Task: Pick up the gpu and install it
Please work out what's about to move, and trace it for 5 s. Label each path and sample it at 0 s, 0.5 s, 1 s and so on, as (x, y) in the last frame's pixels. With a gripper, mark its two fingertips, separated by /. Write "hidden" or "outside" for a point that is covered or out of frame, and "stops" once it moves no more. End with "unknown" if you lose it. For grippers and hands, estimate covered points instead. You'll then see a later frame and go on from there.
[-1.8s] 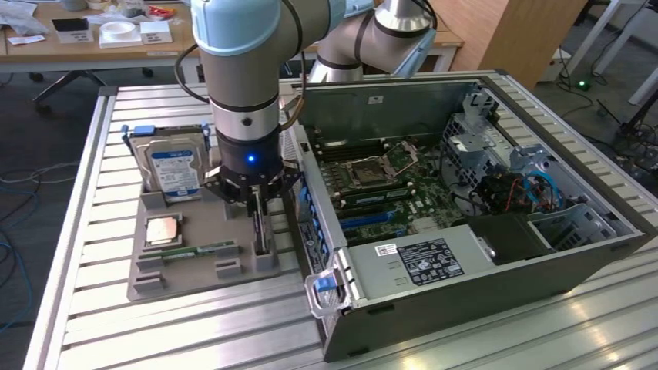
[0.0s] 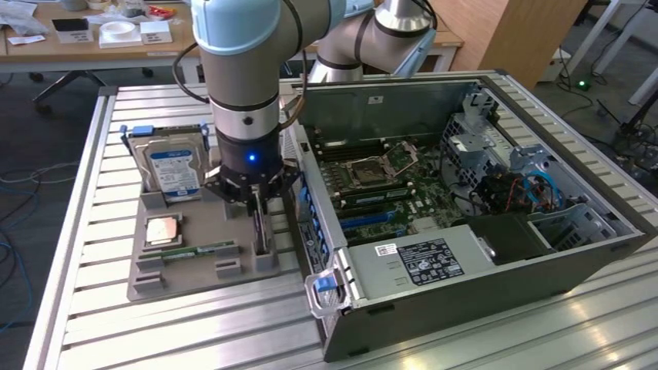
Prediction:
graphics card: (260, 214) (259, 208) (258, 203) (257, 197) (256, 188) (255, 175) (254, 163) (254, 150) (253, 140) (253, 133) (253, 126)
gripper: (263, 212)/(252, 214) (262, 209)/(251, 210) (262, 203)/(251, 204) (262, 195)/(250, 196) (261, 185)/(249, 187) (260, 174)/(248, 176) (260, 163)/(247, 164) (260, 150)/(246, 152) (259, 137)/(246, 138) (259, 125)/(245, 126) (259, 117)/(244, 118)

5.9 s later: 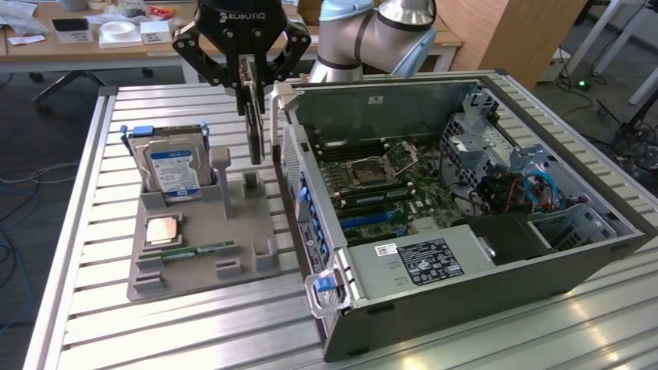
graphics card: (253, 113) (255, 113) (257, 112) (263, 111) (273, 110) (284, 110) (296, 109) (308, 108) (319, 106) (331, 105) (343, 104)
gripper: (258, 111)/(244, 112) (258, 111)/(244, 112) (259, 110)/(245, 112) (265, 110)/(251, 111) (273, 109)/(259, 110) (283, 107)/(269, 108) (295, 106)/(281, 107) (307, 105)/(293, 106) (319, 103)/(305, 104) (329, 102)/(316, 103) (340, 101)/(327, 102)

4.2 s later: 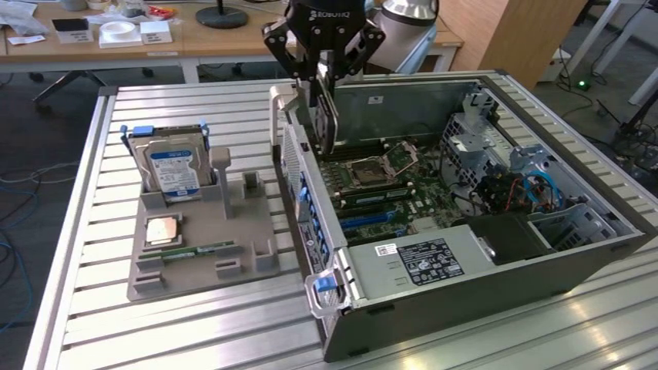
graphics card: (324, 106) (336, 104) (349, 103) (363, 102) (374, 101) (385, 100) (395, 99) (405, 98) (415, 97) (424, 95) (433, 95)
gripper: (323, 103)/(310, 104) (333, 102)/(321, 102) (345, 100)/(332, 101) (359, 99)/(347, 99) (372, 97)/(360, 98) (383, 96)/(371, 96) (393, 94)/(382, 95) (404, 93)/(393, 93) (414, 91)/(403, 92) (425, 90)/(414, 91) (434, 89)/(423, 90)

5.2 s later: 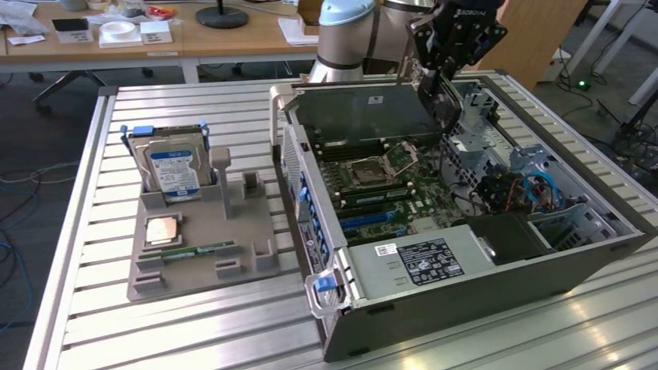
graphics card: (436, 95) (444, 94) (452, 93) (460, 92) (466, 90) (466, 90) (465, 94) (463, 98) stops
gripper: (437, 89)/(427, 89) (446, 88)/(435, 89) (454, 87)/(444, 88) (462, 86)/(452, 87) (469, 85)/(459, 86) (470, 85)/(460, 86) (469, 87)/(459, 88) (466, 92)/(457, 93) stops

